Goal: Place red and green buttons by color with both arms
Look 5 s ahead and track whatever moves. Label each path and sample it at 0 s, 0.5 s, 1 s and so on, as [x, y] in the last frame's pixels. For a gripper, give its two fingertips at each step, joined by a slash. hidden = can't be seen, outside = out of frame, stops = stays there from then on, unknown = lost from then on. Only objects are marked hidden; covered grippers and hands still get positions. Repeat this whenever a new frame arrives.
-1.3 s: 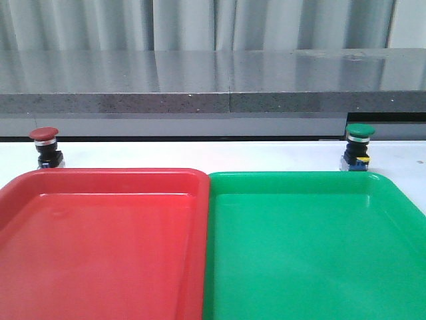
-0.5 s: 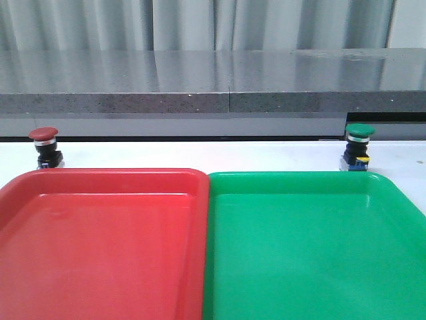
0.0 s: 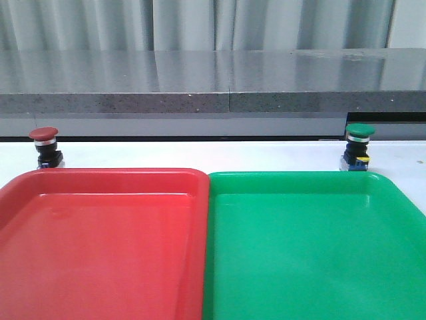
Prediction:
red push button: [47, 149] [47, 149] [47, 149] [47, 149] [46, 149] [45, 149] [43, 147] [39, 140] [39, 182] [40, 211] [39, 211]
robot's left gripper: outside outside outside [12, 114]/[47, 111] [30, 146]/[63, 143] [39, 147]/[59, 145] [36, 134]/[56, 131] [4, 92]/[29, 88] [36, 180]/[63, 178] [29, 204]/[59, 202] [21, 184]/[65, 181]

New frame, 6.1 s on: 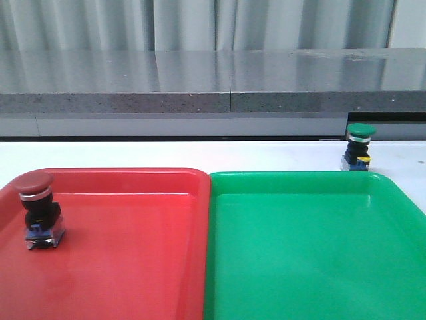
robot's right gripper: outside outside outside outside outside outside outside outside outside outside [343, 104]/[392, 108]

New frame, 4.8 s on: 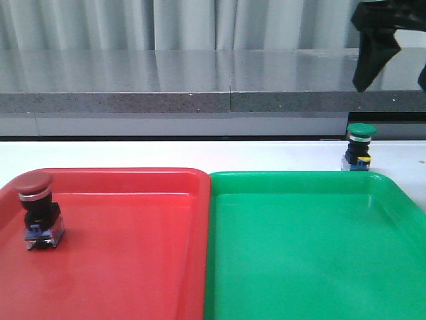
green push button: [357, 148] [357, 148] [357, 148] [357, 126] [357, 99] [312, 130] [277, 176] [276, 197] stops
robot's right gripper: [364, 88]/[417, 92] [338, 123]/[384, 124] [337, 143]/[381, 144] [343, 140]/[369, 141] [343, 84]/[371, 86] [287, 96]/[319, 99] [260, 169]/[293, 171] [255, 197]/[302, 199] [251, 144]/[305, 149] [325, 30]/[325, 30] outside

